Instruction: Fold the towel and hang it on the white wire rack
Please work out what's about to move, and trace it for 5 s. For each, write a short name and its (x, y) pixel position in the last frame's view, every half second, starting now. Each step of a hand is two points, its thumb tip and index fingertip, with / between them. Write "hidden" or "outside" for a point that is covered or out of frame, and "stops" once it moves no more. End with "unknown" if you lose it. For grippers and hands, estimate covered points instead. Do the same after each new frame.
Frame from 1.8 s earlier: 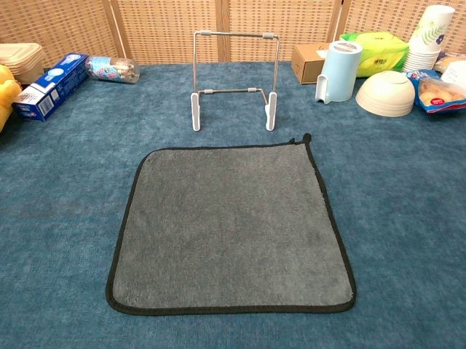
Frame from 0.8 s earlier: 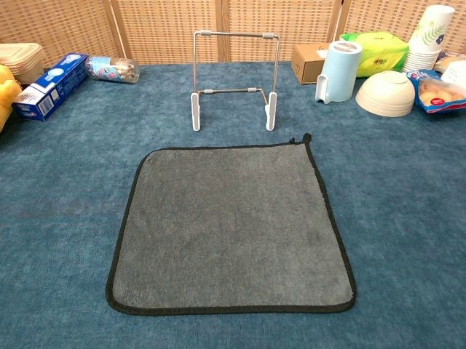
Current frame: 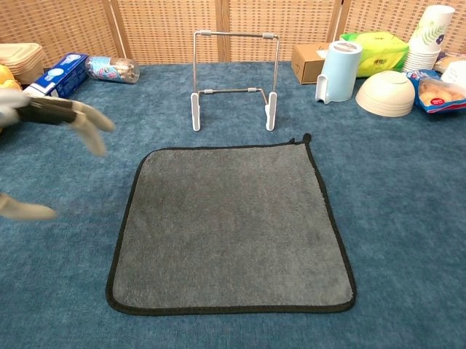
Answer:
left robot hand: (55, 214)/(102, 154) (151, 271)/(203, 205) (200, 314)/(257, 235) (223, 316)/(275, 239) (230, 319)/(279, 244) (234, 316)/(280, 244) (241, 317)/(285, 245) (247, 318)/(288, 245) (248, 309)/(286, 239) (249, 292)/(277, 241) (251, 278)/(264, 252)

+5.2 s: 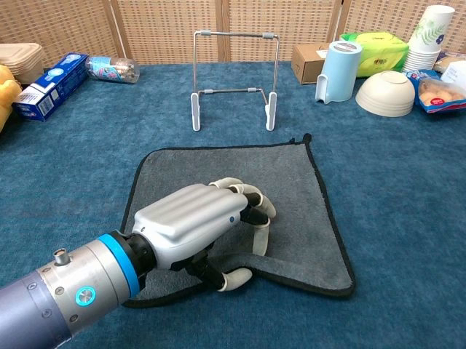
gray and blue towel: (232, 223) (231, 218) (224, 208) (224, 195) (224, 188) (226, 182) stops
left robot hand: (251, 273)/(258, 256) (249, 248)/(249, 238) (242, 212)/(243, 203) (245, 175)/(246, 165) (241, 166)/(243, 156) (244, 163)/(248, 153) (244, 165)/(251, 153) (244, 164)/(264, 126) (245, 161)/(268, 109) (244, 166)/(270, 109) (243, 167)/(272, 108)

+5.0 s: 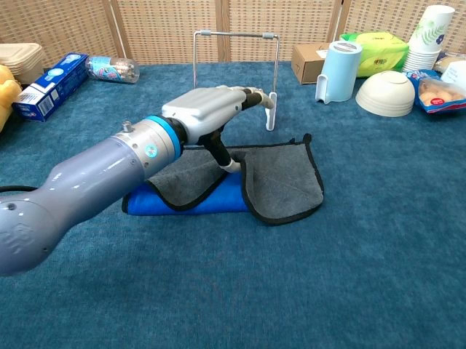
left robot hand: (243, 167)/(272, 108) (229, 167)/(255, 110) (183, 191)/(211, 143) (167, 202)/(195, 158) (157, 200)/(184, 155) (158, 204)/(186, 160) (174, 201)/(198, 165) (175, 196)/(199, 163) (170, 201)/(194, 170) (181, 194)/(200, 174) (182, 183)/(195, 171)

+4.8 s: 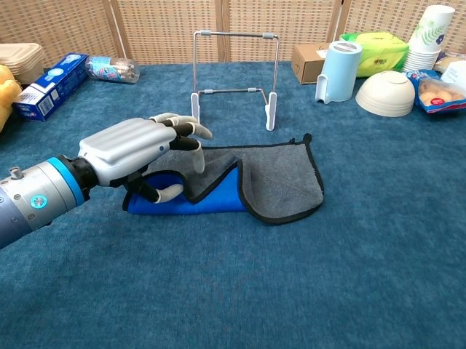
left robot hand: (183, 188)/(199, 172) (182, 177)/(188, 168) (177, 166)/(175, 161) (166, 156)/(164, 150) (157, 153)/(161, 136) (152, 153)/(164, 112) (152, 152)/(166, 94) (132, 152)/(151, 89) (98, 148)/(120, 87) outside outside

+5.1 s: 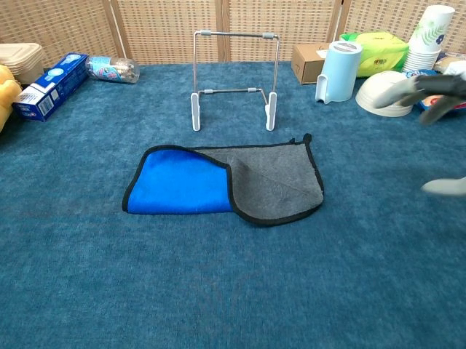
right robot hand: (423, 188)/(374, 105) (320, 208)/(267, 111) (253, 221)/(205, 127) (222, 218)/(183, 131) (226, 214)/(191, 133) (226, 211)/(195, 132) (240, 198)/(209, 124) (255, 193)/(224, 121) (249, 208)/(221, 135) (258, 197)/(228, 126) (271, 207)/(234, 129)

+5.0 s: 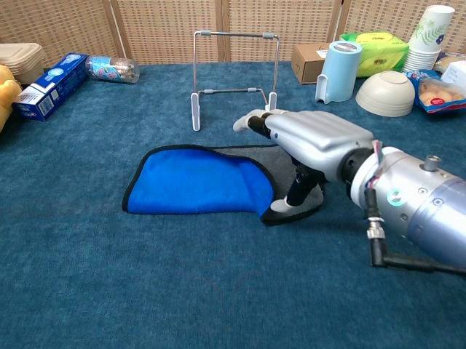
right robot hand: (271, 207)/(234, 129) (267, 217)/(230, 142) (259, 198)/(226, 129) (271, 170)/(238, 103) (278, 152)/(245, 79) (270, 169)/(233, 93) (258, 187)/(224, 115) (275, 175)/(239, 111) (283, 158)/(244, 96) (288, 144)/(247, 77) (314, 158)/(269, 93)

